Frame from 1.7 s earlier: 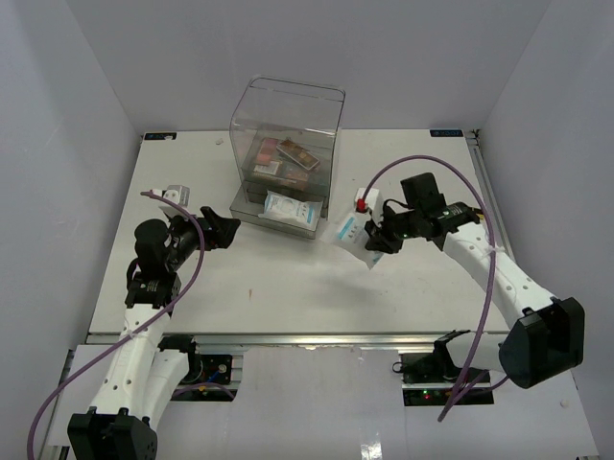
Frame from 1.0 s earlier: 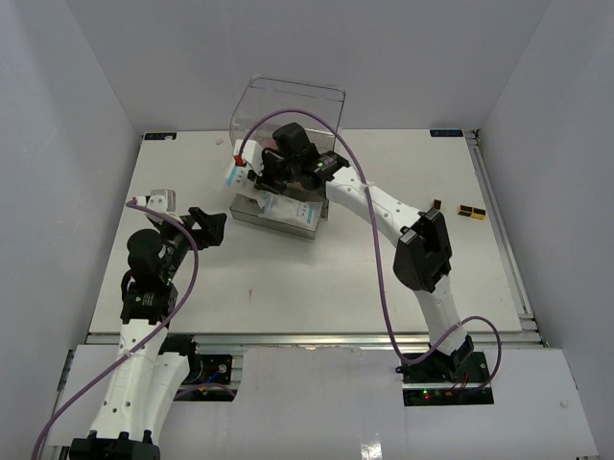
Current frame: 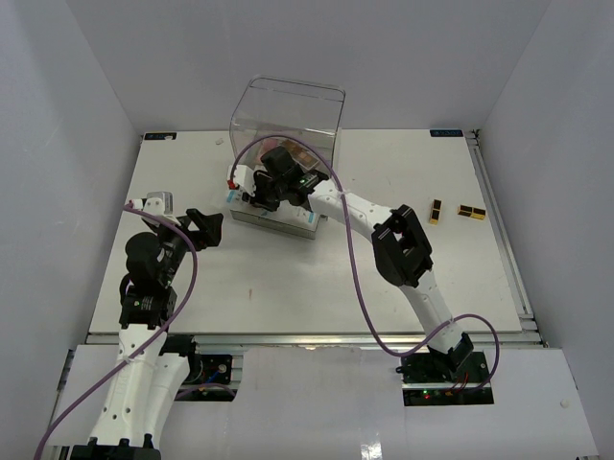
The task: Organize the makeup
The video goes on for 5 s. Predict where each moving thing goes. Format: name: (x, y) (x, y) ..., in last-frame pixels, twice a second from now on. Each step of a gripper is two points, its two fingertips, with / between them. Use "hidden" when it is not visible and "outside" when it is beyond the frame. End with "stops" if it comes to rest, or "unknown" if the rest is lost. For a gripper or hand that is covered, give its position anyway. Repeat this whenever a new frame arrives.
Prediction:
white and blue cotton pad packet: (248, 200) (255, 202) (255, 200) (255, 200) (255, 200) (256, 201) (257, 202) (259, 203) (265, 203) (270, 205) (270, 205)
white and blue cotton pad packet: (292, 212) (296, 212) (298, 212) (298, 212) (298, 212) (298, 212) (298, 212) (299, 212) (305, 211) (312, 211) (312, 211)
robot's right gripper: (255, 205)/(256, 199) (268, 214)/(270, 196) (262, 209)/(267, 185) (242, 200)/(244, 185) (237, 201)/(241, 186) (241, 200)/(245, 185) (246, 202)/(249, 188) (251, 204)/(254, 190) (257, 206)/(260, 192) (260, 202)/(262, 186) (253, 198)/(256, 180)

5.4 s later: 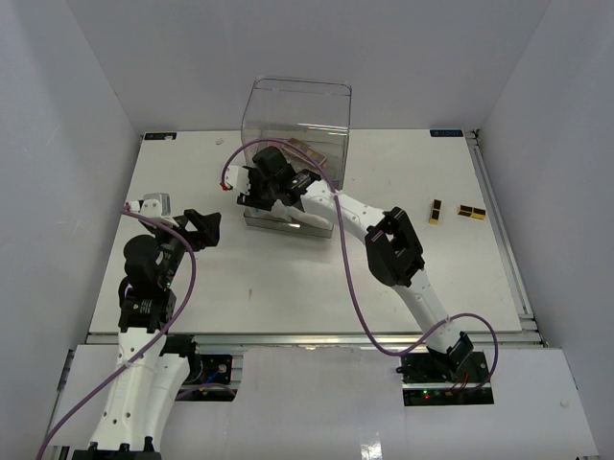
robot's left gripper: (188, 214)/(218, 212) (188, 214)/(218, 213) (189, 214)/(218, 213) (219, 214)/(231, 211) (233, 196)/(245, 189) (242, 192)/(249, 188) (254, 187)/(254, 187) (269, 185)/(269, 185) (264, 189)/(265, 189) (259, 188)/(271, 186) (251, 182)/(265, 180)
robot's right gripper: (255, 202)/(257, 185) (257, 201)/(260, 185) (261, 201)/(264, 182) (293, 209)/(296, 184) (344, 233)/(349, 208) (348, 239)/(354, 215) stops

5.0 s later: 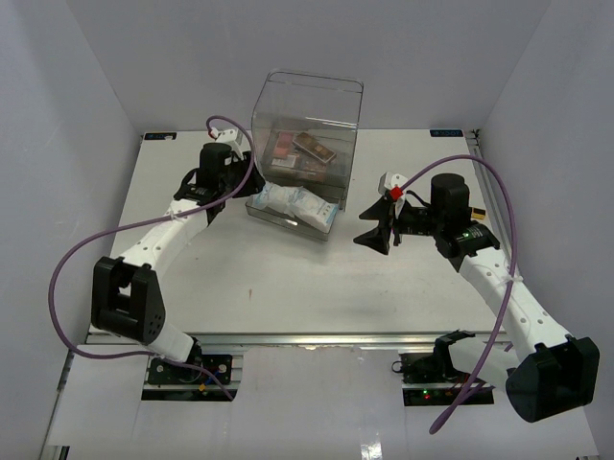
robot's left gripper: (251, 183)/(264, 181) (265, 199)/(269, 199) (270, 197)/(276, 197) (256, 176)/(275, 176) (214, 213)/(240, 212) (192, 223)/(222, 221) stops
robot's right gripper: (353, 238)/(359, 216) (352, 238)/(358, 216) (352, 239)/(358, 217) (352, 239)/(357, 216) (303, 216)/(301, 185) (275, 212)/(276, 184) (272, 204)/(276, 178) (277, 204)/(282, 181) (282, 193)/(283, 190) (279, 196)/(279, 196) (280, 198)/(280, 198)

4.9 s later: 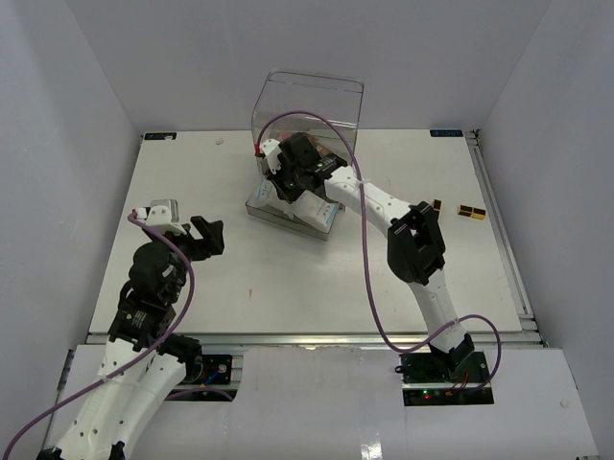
robot's left gripper: (189, 223)/(220, 220) (188, 222)/(219, 219) (187, 222)/(218, 219) (187, 222)/(218, 219) (187, 222)/(218, 219) (187, 222)/(218, 219) (214, 227)/(241, 226) (252, 254)/(261, 250) (276, 252)/(282, 248) (285, 241)/(291, 238) (288, 231)/(294, 228)
robot's right gripper: (279, 197)/(279, 197) (273, 186)/(273, 185) (263, 186)/(264, 185) (268, 186)/(268, 186) (274, 184)/(274, 184) (278, 180)/(278, 180) (280, 184)/(282, 181) (277, 185)/(282, 166) (340, 136)/(364, 111) (355, 118)/(376, 114) (359, 109)/(363, 109)

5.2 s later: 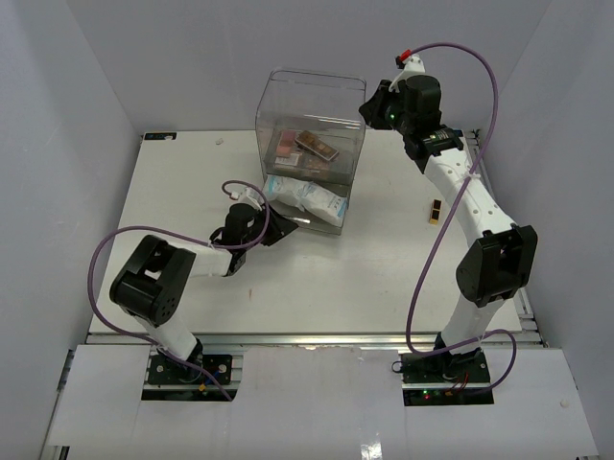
clear makeup organizer with drawers: (310, 149) (310, 143) (310, 139) (309, 139) (310, 138) (307, 145) (306, 147) (305, 150) (302, 159) stops
robot's left gripper: (291, 227)/(296, 224) (298, 210)/(303, 207) (302, 197)/(308, 193) (301, 191)/(309, 184) (299, 195)/(309, 186) (294, 206)/(303, 196) (300, 204)/(302, 201) (298, 212)/(299, 210) (298, 236)/(298, 234) (297, 244)/(300, 235) (279, 232)/(289, 224)
robot's right gripper: (360, 109)/(363, 109) (360, 109)/(362, 109) (359, 110)/(362, 110) (359, 111)/(361, 111) (359, 111)/(362, 111) (355, 113)/(357, 113) (354, 113)/(356, 113) (353, 114)/(355, 114) (351, 114)/(352, 114) (342, 127)/(368, 123) (398, 179)/(423, 162)

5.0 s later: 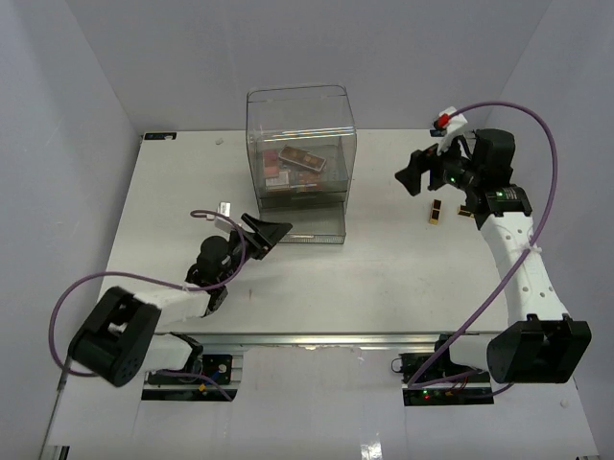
black and gold lipstick: (471, 212) (471, 212) (471, 212) (471, 212) (473, 205) (441, 212) (346, 227) (330, 227) stops
robot's left gripper: (282, 233)/(290, 225) (247, 211)/(272, 213) (229, 228)/(259, 233) (224, 228)/(255, 233) (222, 227)/(253, 232) (221, 224)/(252, 230) (218, 223)/(250, 229) (216, 222)/(248, 228) (237, 226)/(265, 237) (246, 230)/(272, 244) (239, 226)/(267, 239)
robot's right gripper: (394, 175)/(419, 159) (442, 235)/(455, 208) (471, 218)/(477, 192) (470, 215)/(473, 199) (468, 218)/(469, 212) (438, 207)/(441, 200) (336, 231)/(334, 223) (325, 222)/(324, 204) (354, 205)/(368, 180) (424, 213)/(455, 216) (427, 199)/(448, 205)

